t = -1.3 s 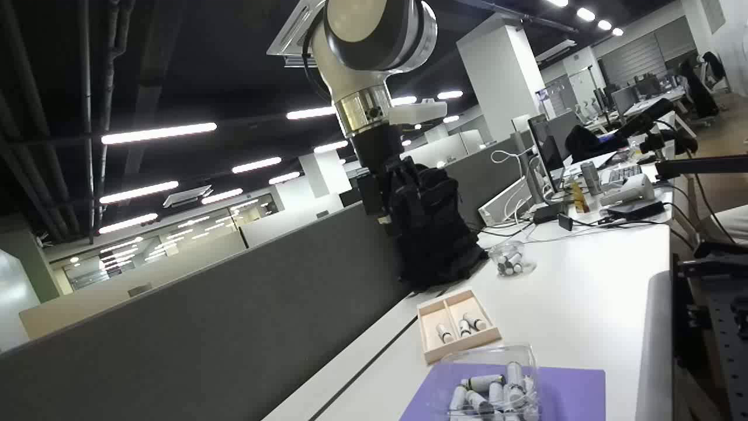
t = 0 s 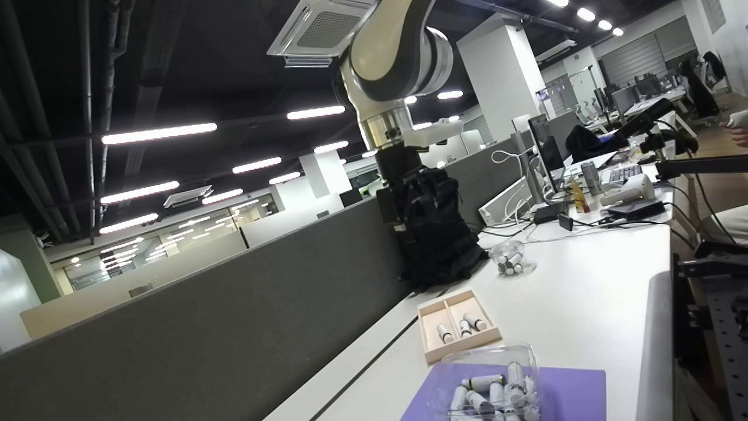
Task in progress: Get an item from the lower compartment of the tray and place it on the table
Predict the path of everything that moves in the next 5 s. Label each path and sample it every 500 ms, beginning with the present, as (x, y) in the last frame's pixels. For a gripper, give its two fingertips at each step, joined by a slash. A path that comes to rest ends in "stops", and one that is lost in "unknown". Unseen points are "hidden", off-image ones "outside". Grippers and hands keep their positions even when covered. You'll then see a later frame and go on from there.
black robot gripper: (410, 243)/(444, 230) (439, 250)/(474, 232) (452, 260)/(481, 238) (464, 271)/(488, 245) (468, 280)/(496, 259) (473, 292)/(494, 271) (472, 301)/(489, 279) (469, 309)/(481, 287) (462, 322)/(470, 300) (460, 331)/(466, 310) (466, 330)/(471, 311)

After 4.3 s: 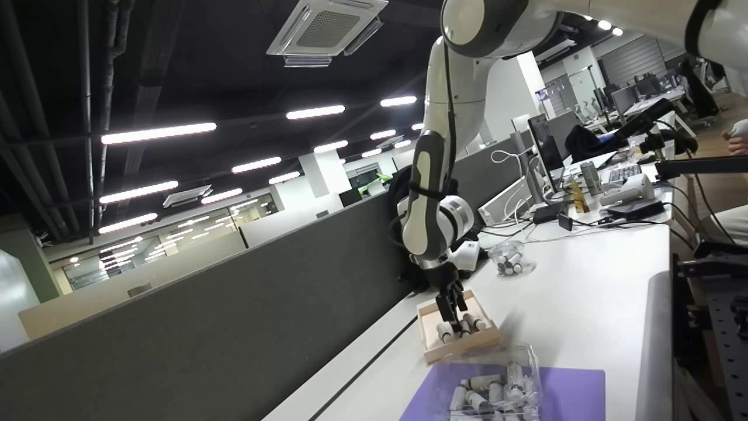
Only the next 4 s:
small white bottle with dark band: (476, 323) (476, 322) (477, 322) (480, 319) (482, 317) (473, 315) (453, 314) (441, 326) (443, 341)
black robot gripper: (458, 331)/(464, 310) (464, 330)/(469, 311) (470, 330)/(475, 312) (476, 329)/(481, 311) (485, 325)/(487, 312) (482, 320)/(480, 310) (464, 319)/(461, 309) (453, 330)/(450, 321) (456, 344)/(452, 334)

